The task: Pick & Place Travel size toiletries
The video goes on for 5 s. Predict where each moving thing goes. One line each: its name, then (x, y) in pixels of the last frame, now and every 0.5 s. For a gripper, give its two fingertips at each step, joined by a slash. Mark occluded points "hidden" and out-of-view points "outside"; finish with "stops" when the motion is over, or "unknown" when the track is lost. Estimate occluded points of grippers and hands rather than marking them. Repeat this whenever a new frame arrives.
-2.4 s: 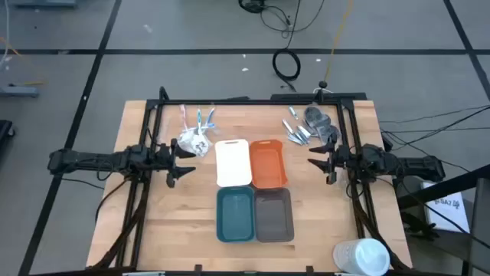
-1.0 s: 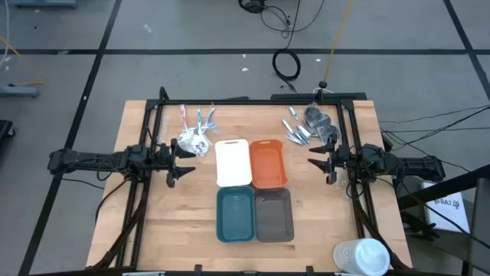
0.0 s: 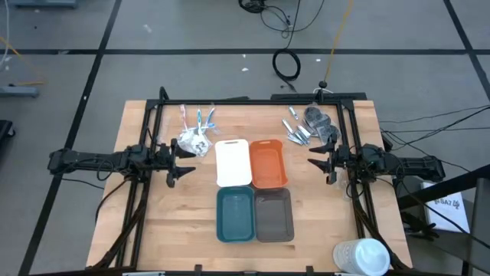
small clear toiletry packet: (191, 140) (191, 140) (191, 140) (191, 140) (191, 140) (191, 140) (191, 140) (191, 140) (192, 140) (195, 138) (213, 158)
robot's left gripper: (197, 156)/(196, 168) (197, 156)/(196, 168) (196, 151)/(197, 164) (195, 147)/(197, 160) (194, 146)/(197, 156) (178, 129)/(186, 135) (184, 134)/(194, 139) (178, 136)/(189, 139) (182, 141)/(187, 143) (187, 138)/(187, 138) (213, 155)/(213, 156)

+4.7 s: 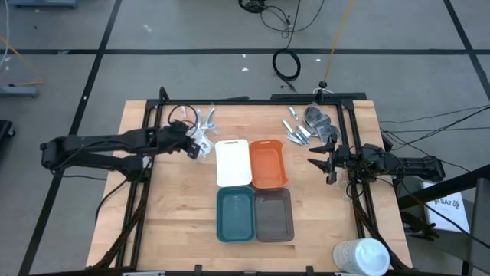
small clear toiletry packet: (198, 137) (221, 172) (232, 202) (234, 202) (234, 207) stops
robot's left gripper: (195, 139)/(195, 139) (219, 180)/(218, 180) (230, 202)/(230, 202) (233, 198)/(232, 207) (228, 176)/(228, 187) (196, 142)/(203, 147) (188, 143)/(199, 148) (188, 143)/(199, 147) (191, 145)/(201, 150) (190, 147)/(200, 152) (194, 148)/(198, 150)

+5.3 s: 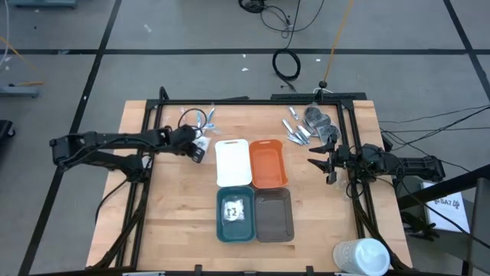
clear bag of cotton swabs: (198, 144) (194, 148) (196, 156) (198, 158) (200, 158) (202, 159) (202, 152) (211, 148) (227, 179) (237, 211) (237, 214)
bag of white cotton balls: (196, 143) (192, 147) (192, 154) stops
robot's left gripper: (198, 149)/(198, 149) (193, 150)/(194, 150) (189, 152)/(195, 157) (193, 155)/(200, 160) (199, 158)/(203, 161) (201, 159)/(201, 160) (202, 154)/(202, 154) (206, 145)/(206, 145) (219, 185)/(219, 185) (233, 210)/(233, 210) (233, 212)/(233, 213)

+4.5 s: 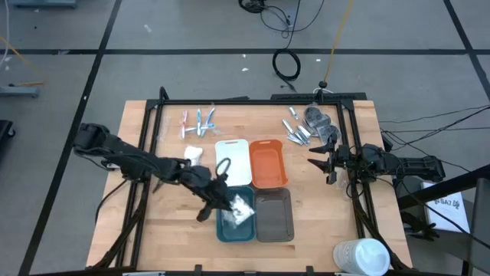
bag of white cotton balls: (193, 156) (193, 156) (193, 156) hidden (193, 156) (193, 156) (193, 156) (192, 156) (191, 156) (192, 156) (210, 159)
robot's left gripper: (233, 210)/(233, 210) (233, 212)/(233, 213) (235, 207)/(234, 213) (229, 198)/(227, 204) (197, 151)/(201, 156) (194, 148)/(201, 154) (186, 149)/(197, 156) (186, 152)/(195, 156) (188, 153)/(193, 156) (190, 154)/(191, 155) (208, 153)/(209, 154)

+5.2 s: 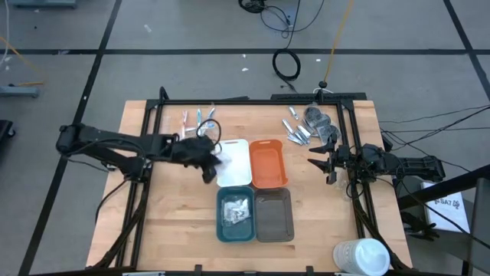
bag of white cotton balls: (219, 161) (229, 202) (234, 223) stops
robot's left gripper: (222, 161)/(222, 161) (231, 201)/(231, 201) (239, 224)/(238, 225) (243, 221)/(242, 225) (241, 220)/(237, 230) (239, 209)/(236, 219) (230, 176)/(227, 187) (202, 135)/(208, 144) (183, 131)/(192, 133) (177, 133)/(186, 134) (180, 135)/(189, 136)

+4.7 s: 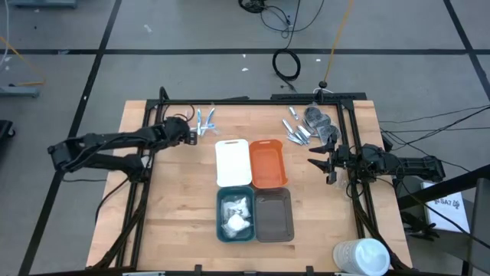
pink wrapped toothbrush: (184, 124) (184, 124) (184, 124) (185, 124) (187, 123) (194, 117) (209, 121) (220, 135) (229, 153) (232, 157) (232, 158)
robot's left gripper: (180, 133)/(189, 134) (179, 134)/(189, 135) (179, 132)/(188, 132) (182, 132)/(185, 132) (183, 131)/(184, 131) (188, 127)/(188, 127) (202, 129)/(202, 129) (210, 145)/(210, 145) (223, 163)/(223, 163) (225, 169)/(225, 169) (225, 170)/(226, 170)

